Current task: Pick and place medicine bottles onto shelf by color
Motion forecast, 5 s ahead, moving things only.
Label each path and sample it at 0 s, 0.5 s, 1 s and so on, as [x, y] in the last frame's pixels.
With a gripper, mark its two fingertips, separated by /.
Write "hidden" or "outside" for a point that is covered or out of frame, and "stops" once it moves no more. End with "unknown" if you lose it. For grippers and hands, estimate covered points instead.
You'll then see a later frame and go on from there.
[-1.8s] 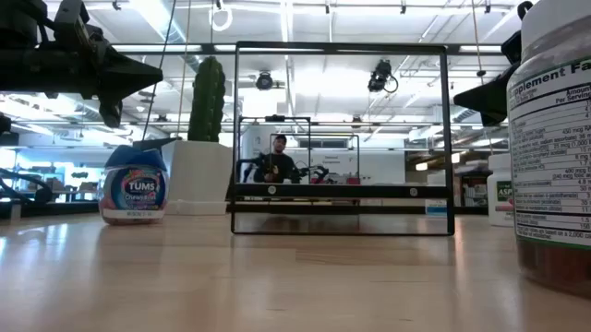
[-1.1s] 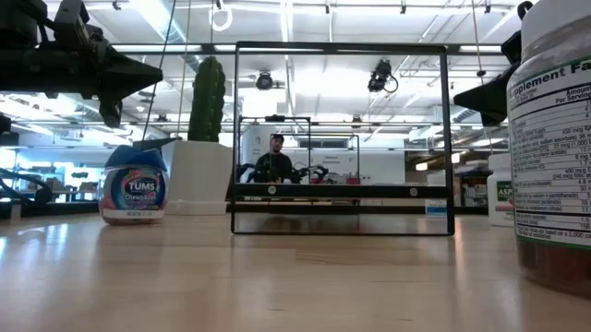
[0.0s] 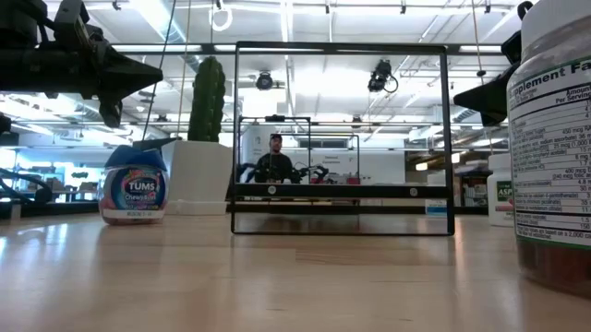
robot's left gripper: [164, 82]/[164, 78] [164, 82]/[164, 78] [164, 65]/[163, 60] outside outside outside [207, 23]/[214, 0] [173, 70]/[178, 53] [147, 122]/[156, 102] [123, 160]/[128, 149] [131, 171]/[137, 161]
robot's right gripper: [454, 102]/[454, 103] [454, 102]/[454, 103] [448, 103]/[448, 103] [447, 104]/[447, 104] [442, 87]/[442, 88] [434, 27]/[434, 28] [377, 35]/[377, 36] outside [368, 20]/[370, 24] [380, 29]/[391, 44] [383, 31]/[394, 46]

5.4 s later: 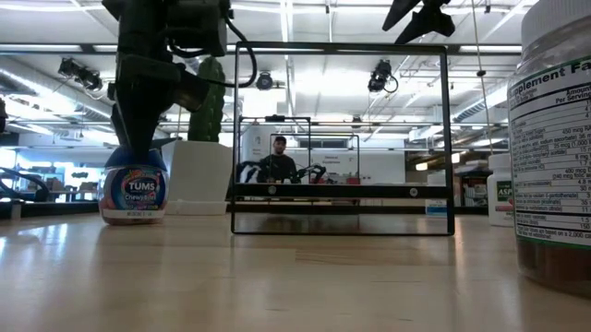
TUMS bottle with blue cap: [135, 185] [180, 150] [217, 137] [252, 130] [286, 124] [289, 126] [289, 137] [288, 145] stops
robot's left gripper: [134, 171]/[140, 164] [167, 149]/[171, 142] [247, 91]/[250, 80] [275, 102]/[278, 90] [284, 110]/[285, 95] [288, 113]/[286, 98] [287, 115]/[283, 99] [291, 80]/[292, 59] [278, 8]/outside outside outside
robot's right gripper: [383, 31]/[395, 46] [385, 30]/[396, 45] [406, 9]/[417, 27] [440, 2]/[451, 22] [451, 5]/[460, 25] [452, 2]/[461, 23] [452, 1]/[461, 22] [456, 9]/[465, 28] [482, 56]/[500, 67] [500, 98]/[528, 108] [494, 132]/[528, 138]

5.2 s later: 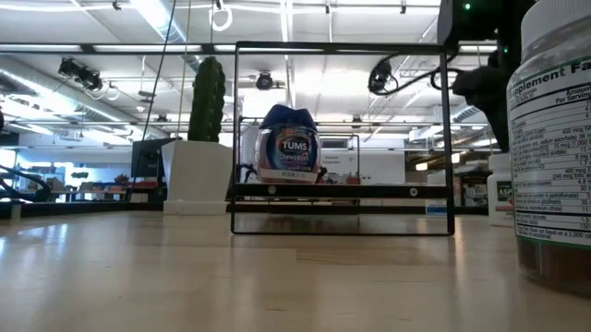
white aspirin bottle with green label: [507, 190] [490, 187] [460, 202] [463, 205] stops
robot's right gripper: [510, 152]/[547, 154] [492, 161]/[527, 165] [468, 149]/[498, 153] [462, 173]/[490, 176] [475, 190]/[497, 188] [428, 149]/[453, 153] [429, 171]/[448, 170] [429, 172]/[453, 172] [425, 175]/[450, 174] [431, 181]/[456, 181] [432, 182]/[453, 181]

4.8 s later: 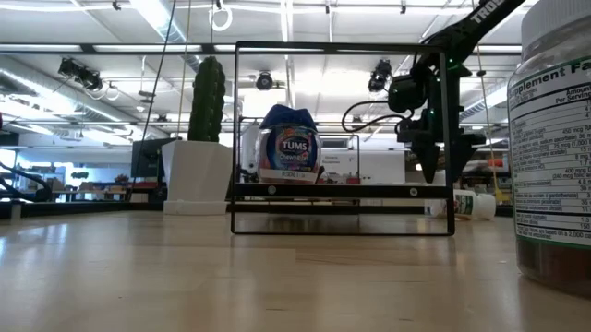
white aspirin bottle with green label: [467, 205] [467, 205] [467, 204] [477, 203] [496, 202] [518, 203] [526, 204] [519, 203] [499, 203] [488, 203] [491, 203]
white melatonin bottle with blue label: [440, 194] [437, 193] [418, 178] [390, 134] [372, 97] [363, 80] [363, 97] [376, 134] [380, 140] [380, 144] [381, 149]
robot's right gripper: [431, 182]/[455, 181] [432, 182]/[448, 181] [420, 172]/[433, 174] [383, 102]/[395, 109] [367, 63]/[383, 79] [371, 54]/[388, 71] [370, 71]/[383, 87] [385, 113]/[395, 123] [380, 112]/[393, 123] [378, 108]/[392, 121] [378, 96]/[398, 115]

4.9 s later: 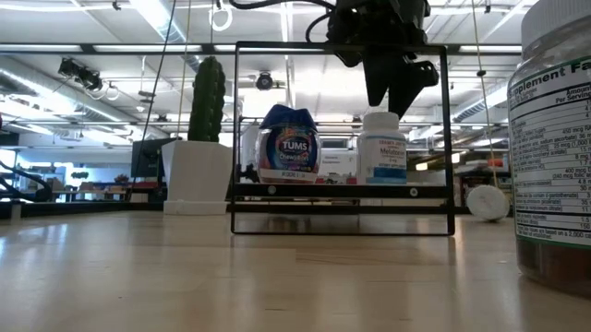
white aspirin bottle with green label: [487, 203] [506, 203] [520, 204] [519, 204] [505, 203] [493, 203] [494, 203] [503, 203] [507, 203] [508, 203] [503, 203]
pink bottle with white cap: hidden hidden hidden hidden hidden hidden hidden hidden hidden [0, 159] [126, 120]
robot's left gripper: outside [130, 22]/outside [56, 34]/[34, 6] outside outside outside outside outside outside outside [144, 98]/[149, 83]
robot's right gripper: [377, 103]/[396, 120] [377, 60]/[399, 83] [390, 51]/[409, 72] [409, 16]/[428, 41] [430, 16]/[444, 36] [435, 23]/[445, 40] [434, 25]/[444, 40] [432, 26]/[444, 42] [432, 27]/[443, 42] [432, 28]/[443, 42] [437, 28]/[447, 43]

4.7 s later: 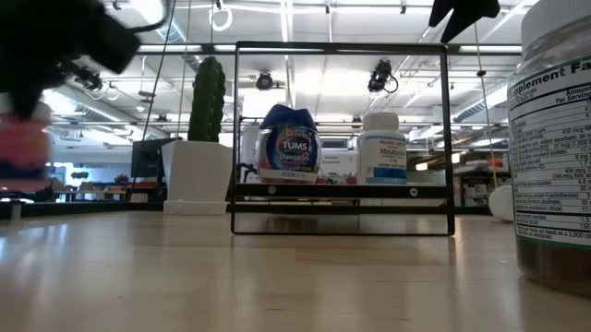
pink bottle with white cap: [21, 145] [197, 103] [276, 113] hidden hidden hidden hidden hidden hidden hidden hidden
robot's left gripper: [19, 132]/[23, 121] [192, 98]/[195, 88] [271, 106]/[275, 99] [283, 128]/[289, 121] [291, 130]/[296, 123] [284, 149]/[289, 143] [282, 155]/[288, 149] [285, 143]/[294, 134] [289, 108]/[304, 90] [282, 75]/[298, 55] [276, 75]/[283, 58]
robot's right gripper: [432, 27]/[444, 42] [435, 31]/[445, 44] [449, 45]/[464, 53] [457, 46]/[471, 54] [458, 45]/[472, 54] [459, 44]/[472, 54] [459, 44]/[472, 54] [459, 44]/[473, 53] [460, 42]/[477, 53] [496, 105]/[516, 109] [490, 151]/[522, 152]

